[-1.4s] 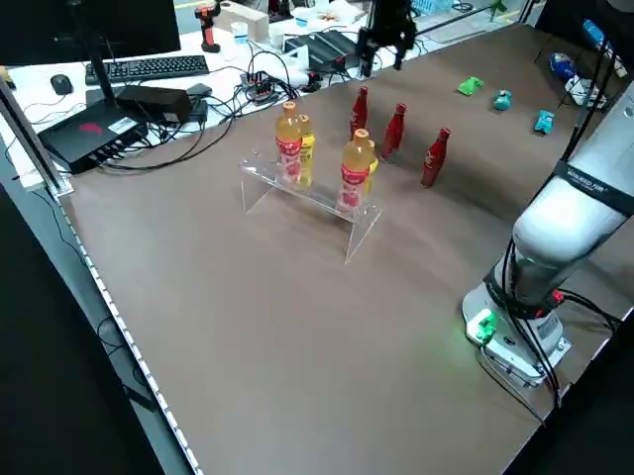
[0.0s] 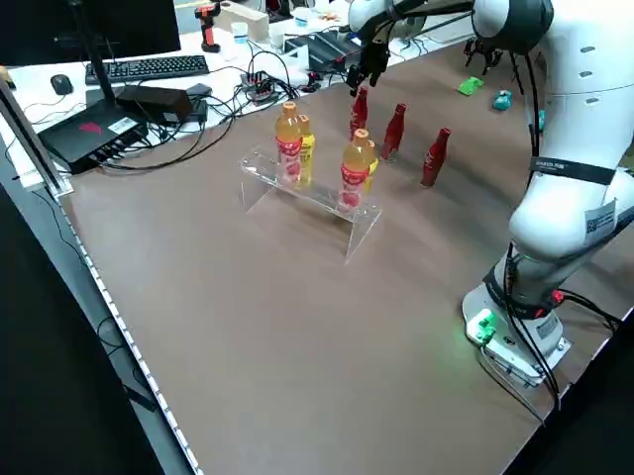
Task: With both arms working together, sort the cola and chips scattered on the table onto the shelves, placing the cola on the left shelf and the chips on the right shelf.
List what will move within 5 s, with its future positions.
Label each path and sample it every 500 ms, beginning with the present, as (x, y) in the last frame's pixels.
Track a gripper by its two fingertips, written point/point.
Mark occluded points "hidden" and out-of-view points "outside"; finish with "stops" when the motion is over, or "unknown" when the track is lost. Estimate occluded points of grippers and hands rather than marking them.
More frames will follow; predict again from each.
red cola bottle: (359, 115) (359, 115) (359, 115) (359, 115) (359, 115) (358, 100) (358, 83) (355, 78) (351, 78) (341, 99) (329, 122)
green chip bag: (471, 86) (471, 86) (471, 85) (477, 80) (512, 56) hidden hidden hidden hidden hidden hidden
left gripper: (353, 96)/(372, 86) (354, 96)/(371, 88) (356, 96)/(369, 90) (358, 96)/(367, 91) (359, 95)/(367, 91) (360, 75)/(369, 71) (360, 51)/(371, 47) (355, 42)/(368, 38) (349, 38)/(362, 34) (336, 59)/(350, 56) (323, 84)/(337, 81)
right gripper: (467, 66)/(483, 74) (467, 72)/(480, 78) (467, 77)/(477, 82) (474, 76)/(481, 80) (509, 50)/(515, 53) outside outside outside outside outside outside

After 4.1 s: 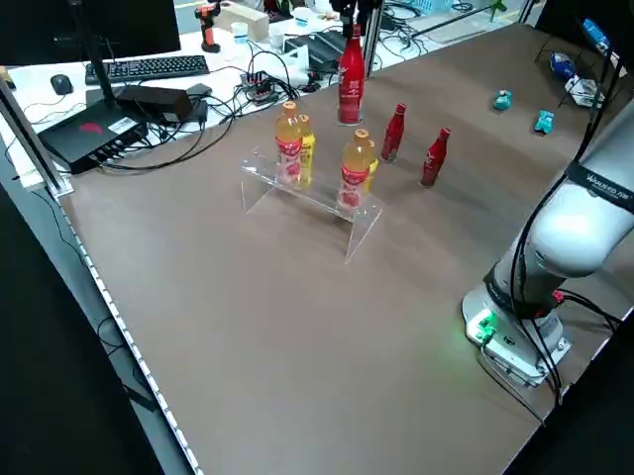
red cola bottle: (351, 78) (339, 102) (327, 126) (330, 148) (335, 161) (339, 166) (342, 171) stops
teal chip bag: (503, 100) (503, 100) (503, 100) (503, 100) (503, 100) (503, 100) (503, 100) (503, 100) (503, 100) (503, 100) (523, 80)
left gripper: (348, 38)/(362, 34) (334, 63)/(349, 59) (321, 88)/(336, 85) (324, 112)/(338, 108) (324, 124)/(341, 119) (321, 127)/(341, 119) (317, 129)/(342, 120) (338, 116)/(363, 106) (363, 100)/(388, 90) (388, 84)/(413, 73) (392, 101)/(414, 91)
right gripper: outside outside outside outside outside outside (510, 70)/(535, 67) (505, 79)/(528, 76) (499, 89)/(520, 87) (494, 99)/(512, 97) (516, 78)/(529, 77)

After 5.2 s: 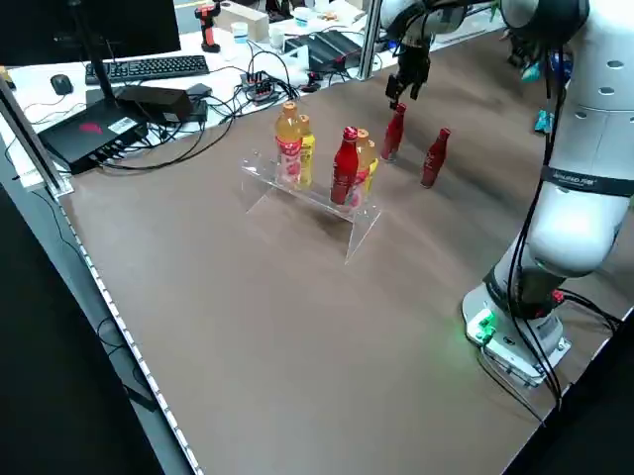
red cola bottle: (393, 134) (392, 133) (391, 133) (389, 130) (372, 99) (351, 87) (330, 102) (318, 120) (312, 133) (306, 146) (303, 154)
left gripper: (393, 109)/(413, 99) (394, 110)/(410, 102) (395, 110)/(406, 106) (394, 108)/(402, 106) (376, 71)/(387, 71) (353, 54)/(366, 54) (329, 68)/(343, 65) (313, 88)/(328, 85) (307, 103)/(321, 99) (301, 118)/(315, 113) (296, 127)/(313, 122)
right gripper: (526, 69)/(536, 68) outside outside outside outside outside outside outside outside outside (542, 78)/(569, 75)

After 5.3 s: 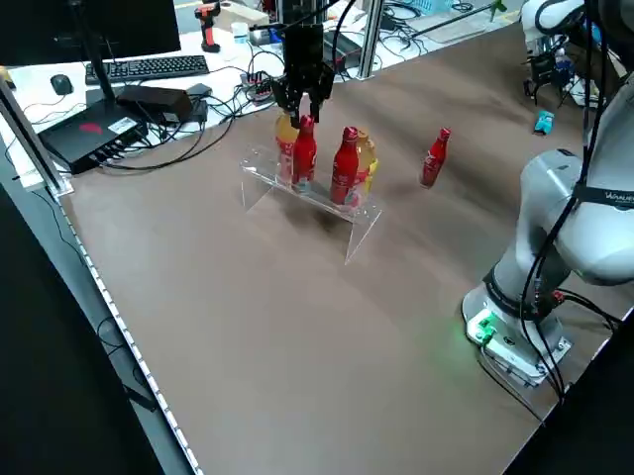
red cola bottle: (434, 158) (434, 158) (434, 158) (434, 158) (434, 158) (434, 158) (432, 154) (430, 148) (428, 142) (403, 90) (368, 70)
left gripper: (295, 128)/(315, 122) (318, 92)/(346, 89) (342, 57)/(376, 57) (399, 105)/(429, 100) (421, 126)/(444, 119) (432, 136)/(450, 130) (435, 133)/(449, 129) (436, 127)/(448, 125) (437, 121)/(446, 122) (415, 67)/(424, 65) (376, 43)/(389, 42)
right gripper: (536, 105)/(563, 102) (536, 113)/(562, 110) (537, 122)/(562, 119) (544, 122)/(558, 121) outside outside outside outside outside outside outside

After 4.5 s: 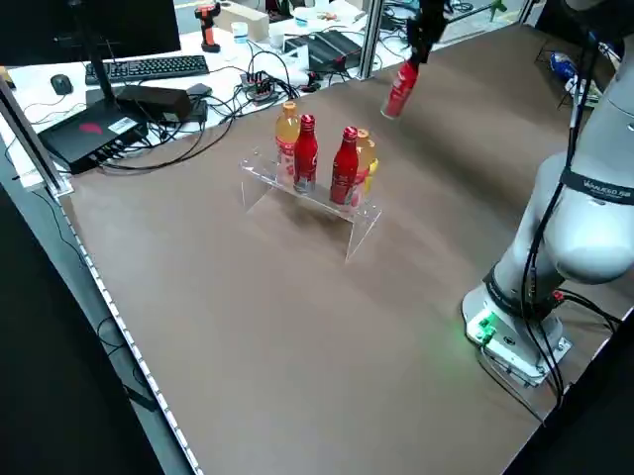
red cola bottle: (401, 87) (366, 69) (339, 74) (312, 80) (285, 87) (279, 101) (273, 114) (272, 123) (271, 132) (271, 141) (272, 141)
left gripper: (413, 63)/(423, 61) (373, 41)/(387, 41) (342, 46)/(358, 46) (312, 53)/(330, 52) (282, 59)/(301, 58) (273, 75)/(292, 74) (265, 91)/(283, 89) (263, 103)/(282, 100) (262, 114)/(281, 111) (261, 125)/(280, 121) (265, 94)/(295, 90)

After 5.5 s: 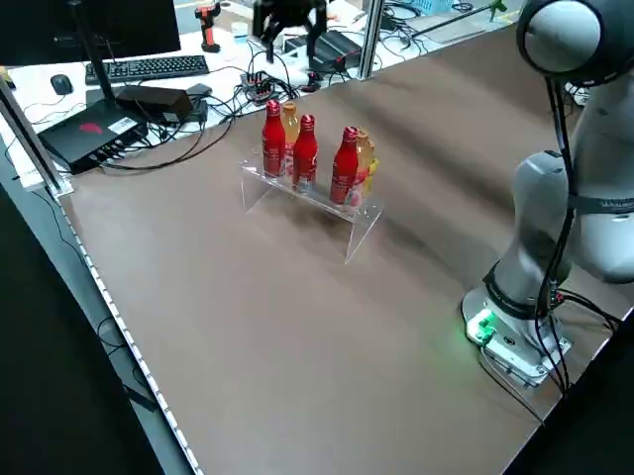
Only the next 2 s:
left gripper: (270, 62)/(310, 58) (330, 29)/(367, 26) (352, 23)/(384, 25) (361, 20)/(389, 21) (364, 12)/(392, 7)

